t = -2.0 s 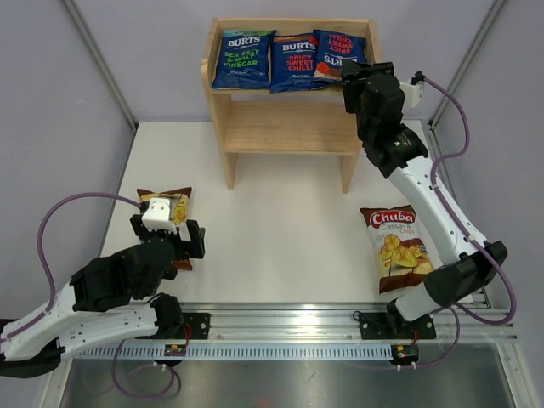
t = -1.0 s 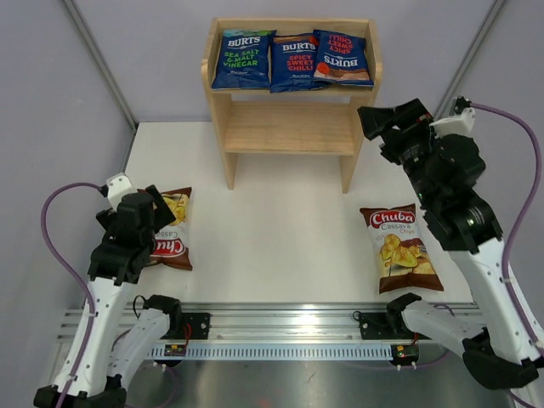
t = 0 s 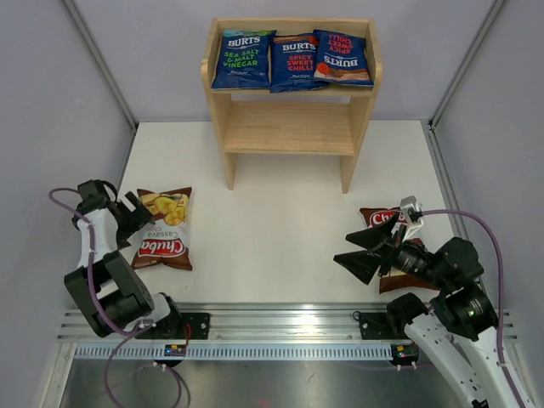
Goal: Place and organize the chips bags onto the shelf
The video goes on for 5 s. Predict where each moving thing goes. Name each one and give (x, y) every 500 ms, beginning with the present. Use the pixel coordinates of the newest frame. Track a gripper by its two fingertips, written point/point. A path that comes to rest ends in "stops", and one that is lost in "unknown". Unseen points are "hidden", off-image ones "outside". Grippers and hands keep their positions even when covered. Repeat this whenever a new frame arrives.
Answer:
brown Chuba cassava chips bag: (164, 229) (172, 221) (184, 221) (188, 221) (186, 222) (178, 228) (181, 217) (184, 195) (188, 190) (193, 196) (204, 202)
robot's left gripper: (131, 242)/(153, 222) (158, 234)/(173, 215) (171, 235)/(182, 213) (149, 225)/(159, 201) (160, 222)/(164, 206) (157, 215)/(157, 213) (157, 210)/(156, 207) (155, 173)/(153, 171) (164, 174)/(162, 172) (169, 182)/(166, 180) (178, 189)/(164, 175)
robot's right gripper: (336, 256)/(346, 236) (340, 275)/(345, 247) (330, 258)/(334, 240) (320, 247)/(325, 234) (315, 245)/(320, 234) (310, 243)/(315, 236) (273, 258)/(280, 253) (219, 242)/(229, 235) (199, 228)/(211, 217) (209, 229)/(214, 224) (215, 235)/(218, 228)

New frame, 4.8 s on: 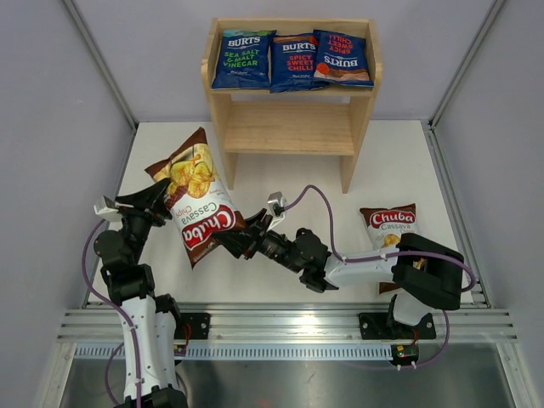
brown Chuba cassava chips bag: (196, 198) (215, 208) (234, 216) (274, 170) (277, 141) (266, 120) (252, 116) stops
robot's left gripper: (174, 185)/(167, 178) (176, 191)/(166, 173) (165, 194)/(169, 173) (170, 210)/(190, 197) (169, 209)/(191, 200) (167, 211)/(191, 202) (168, 212)/(191, 203) (168, 212)/(191, 203) (166, 212)/(190, 203) (171, 214)/(193, 203) (189, 228)/(209, 218)
robot's right gripper: (213, 232)/(218, 226) (224, 242)/(227, 236) (252, 245)/(256, 240) (289, 193)/(293, 192) (285, 154)/(289, 154) (270, 138)/(273, 140) (255, 135)/(258, 137) (250, 132)/(257, 140) (258, 139)/(271, 154) (297, 163)/(318, 172) (374, 192)/(402, 205)

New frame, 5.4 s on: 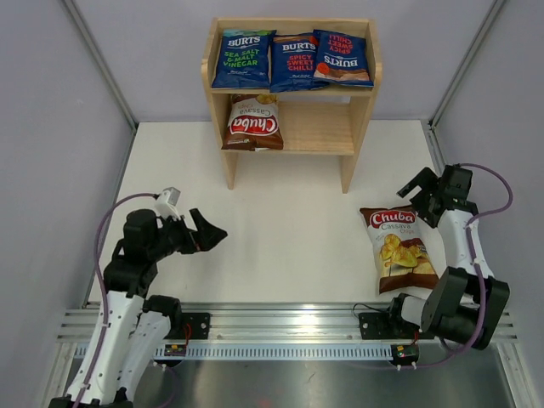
brown Chuba cassava chips bag: (400, 248) (400, 248) (395, 249) (386, 249) (384, 251) (385, 248) (384, 235) (366, 237) (355, 245) (353, 247) (352, 249)
robot's left gripper: (204, 234)/(225, 232) (200, 230)/(224, 234) (201, 230)/(225, 235) (201, 231)/(225, 236) (203, 231)/(226, 235) (210, 233)/(233, 236) (274, 243)/(290, 252) (277, 214)/(292, 226) (289, 226)/(303, 244) (306, 236)/(319, 256) (315, 236)/(330, 253)
robot's right gripper: (399, 193)/(419, 214) (410, 199)/(429, 220) (393, 212)/(409, 232) (393, 223)/(396, 229) (391, 226)/(391, 226) (393, 222)/(393, 222) (393, 201)/(393, 201) (360, 210)/(360, 210) (344, 227)/(344, 227) (343, 232)/(343, 232) (343, 234)/(343, 234)

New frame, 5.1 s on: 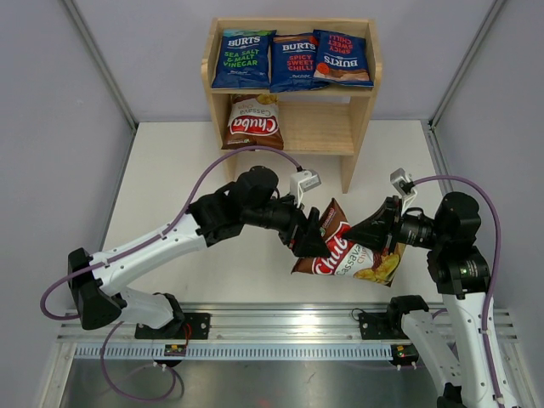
brown Chuba cassava chips bag: (352, 249) (350, 250) (346, 250) (338, 252) (320, 229) (299, 184) (299, 149) (310, 127) (322, 119) (328, 119) (330, 122)
robot's left gripper: (316, 235)/(330, 252) (323, 231)/(337, 251) (329, 236)/(337, 248) (325, 244)/(329, 250) (299, 232)/(304, 234) (276, 191)/(281, 188) (287, 163)/(292, 159) (299, 140)/(304, 135) (320, 130)/(325, 124) (323, 133)/(329, 126) (328, 146)/(339, 133)
robot's right gripper: (343, 234)/(343, 234) (342, 234)/(342, 234) (343, 230)/(343, 230) (343, 241)/(353, 220) (380, 220)/(408, 209) (387, 217)/(415, 212) (393, 234)/(421, 226) (388, 254)/(411, 239) (396, 270)/(416, 250) (399, 274)/(418, 256) (399, 275)/(418, 257)

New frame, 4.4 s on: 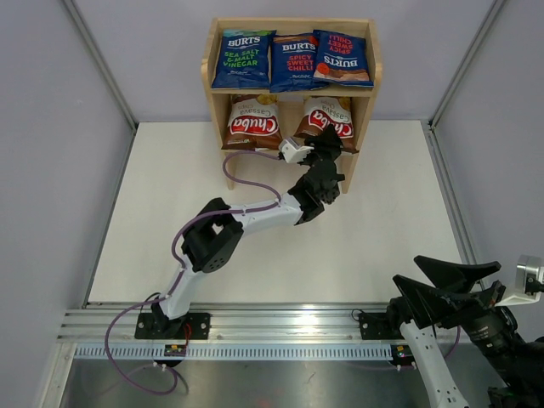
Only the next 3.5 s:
robot's left gripper: (323, 132)/(328, 126) (328, 146)/(339, 132) (324, 143)/(334, 132) (320, 142)/(336, 124) (309, 158)/(327, 138) (277, 177)/(305, 162) (214, 204)/(249, 209) (158, 208)/(194, 205)
robot's right gripper: (399, 275)/(418, 256) (399, 275)/(418, 257) (397, 275)/(416, 257) (396, 273)/(414, 256) (395, 272)/(413, 256) (388, 250)/(412, 242) (379, 223)/(408, 225) (393, 217)/(427, 220)

